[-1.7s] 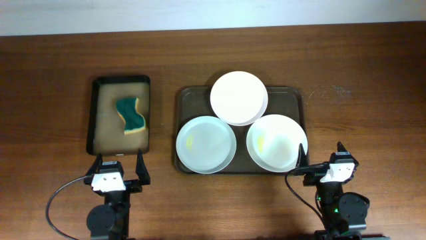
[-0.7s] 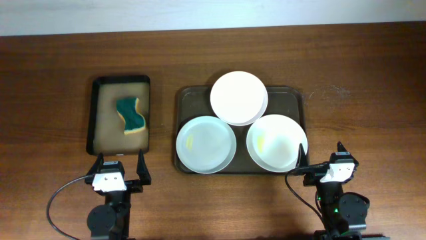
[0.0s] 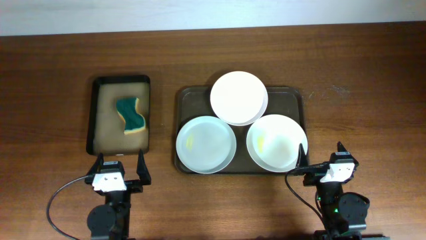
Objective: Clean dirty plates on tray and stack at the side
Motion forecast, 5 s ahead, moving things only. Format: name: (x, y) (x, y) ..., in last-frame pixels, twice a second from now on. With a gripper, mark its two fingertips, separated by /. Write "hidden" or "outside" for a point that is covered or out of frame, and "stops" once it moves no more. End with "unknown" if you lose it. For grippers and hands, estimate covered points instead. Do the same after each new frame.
robot's left gripper: (103, 154)/(140, 150) (138, 147)/(169, 159) (125, 141)/(165, 165) (116, 88)/(155, 99) (111, 86)/(145, 82) (110, 107)/(136, 92) (116, 114)/(137, 105) (121, 119)/(138, 111) (130, 118)/(130, 118) (121, 113)/(127, 110) (111, 135)/(139, 124)

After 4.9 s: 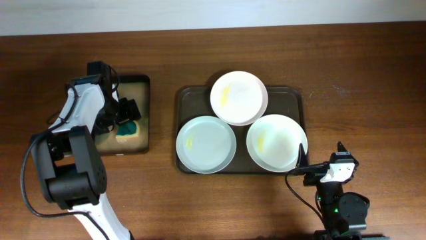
green and yellow sponge: (127, 121) (127, 122) (127, 122) (126, 121) (125, 119) (125, 119) (126, 118) (127, 118) (128, 119) (122, 105) (120, 98)
robot's left gripper: (111, 131)/(138, 120) (113, 139)/(138, 130) (124, 137)/(134, 134) (115, 129)/(141, 122) (117, 108)/(135, 104) (114, 114)/(139, 108) (121, 114)/(133, 112) (125, 133)/(133, 131) (122, 131)/(136, 128) (124, 117)/(125, 117) (119, 104)/(119, 104)

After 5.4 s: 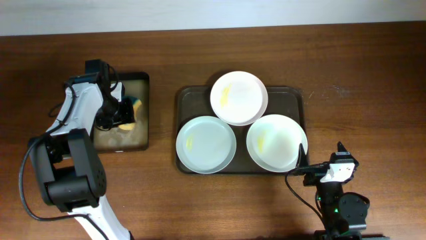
green and yellow sponge: (128, 113) (130, 117) (130, 117) (123, 109) (114, 83) (108, 67) (108, 62) hidden hidden hidden hidden
robot's left gripper: (121, 125)/(135, 121) (111, 115)/(139, 109) (120, 118)/(141, 115) (129, 116)/(129, 116) (115, 82)/(115, 82) (101, 64)/(101, 64) (106, 60)/(106, 60) (96, 59)/(96, 59) stops

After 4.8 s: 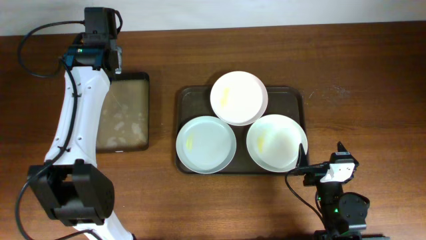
green and yellow sponge: hidden hidden hidden hidden (123, 75) (144, 94) (169, 118) (195, 141) (200, 146) stops
robot's left gripper: (94, 58)/(95, 58) (105, 72)/(105, 72) (109, 67)/(109, 67) (110, 77)/(110, 77) (111, 70)/(111, 70) (189, 127)/(189, 127) (205, 144)/(205, 144) (201, 144)/(202, 144) stops
robot's right gripper: (302, 144)/(337, 143) (302, 144)/(337, 143) (302, 144)/(337, 143) (302, 144)/(337, 143) (302, 144)/(337, 143) (302, 144)/(337, 143) (300, 143)/(335, 140) (287, 166)/(315, 138) (289, 116)/(303, 110) (243, 126)/(255, 125) (228, 140)/(240, 139)

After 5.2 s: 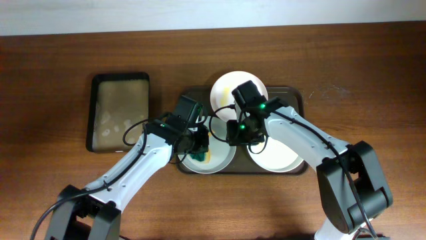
green and yellow sponge: (200, 145) (200, 144) (201, 144) (202, 146) (191, 144) (187, 143) (188, 143) (172, 141) (145, 136) (139, 136) (138, 137)
light blue plate: (206, 145) (206, 145) (206, 145) (206, 145) (203, 144) (202, 144) (202, 145) (207, 138) (214, 126) (214, 111) (217, 100)
robot's left gripper: (202, 142)/(202, 142) (198, 140)/(198, 140) (193, 145)/(213, 140) (205, 143)/(205, 143) (180, 144)/(180, 144) (192, 132)/(192, 132) (194, 141)/(194, 141) (163, 124)/(163, 124) (136, 130)/(136, 130) (133, 133)/(133, 133) (133, 133)/(133, 133)
robot's right gripper: (227, 141)/(239, 140) (231, 146)/(237, 146) (232, 146)/(236, 146) (232, 146)/(236, 146) (231, 146)/(235, 145) (232, 146)/(235, 146) (232, 146)/(235, 146) (233, 146)/(233, 146) (241, 118)/(241, 118) (227, 92)/(227, 92) (222, 88)/(222, 87)

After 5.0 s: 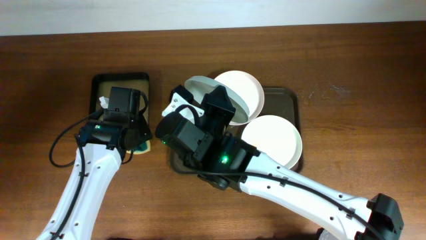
green and yellow sponge: (138, 137) (138, 137) (138, 137) (138, 137) (138, 137) (138, 137) (144, 136) (151, 134) (158, 132) (185, 133) (195, 134)
light blue plate: (217, 100) (270, 99) (333, 99) (332, 105) stops
pale pink plate: (236, 97) (236, 97) (236, 97) (236, 97) (236, 97) (226, 102) (217, 111) (208, 122) (200, 133) (204, 137) (206, 137)
robot's left gripper: (133, 133)/(133, 133) (134, 133)/(134, 133) (134, 133)/(134, 133) (134, 133)/(134, 133) (134, 133)/(134, 133) (134, 133)/(134, 133) (134, 133)/(134, 133) (142, 127)/(142, 127) (152, 128)/(152, 128) (187, 128)/(187, 128) (195, 130)/(195, 130)
robot's right gripper: (222, 88)/(222, 87) (302, 90)/(303, 90) (363, 104)/(364, 104) (331, 92)/(345, 101) (251, 100)/(270, 98) (253, 104)/(255, 104) (225, 128)/(233, 127) (220, 126)/(229, 124) (224, 131)/(225, 131) (230, 137)/(232, 136) (233, 136)/(233, 136)

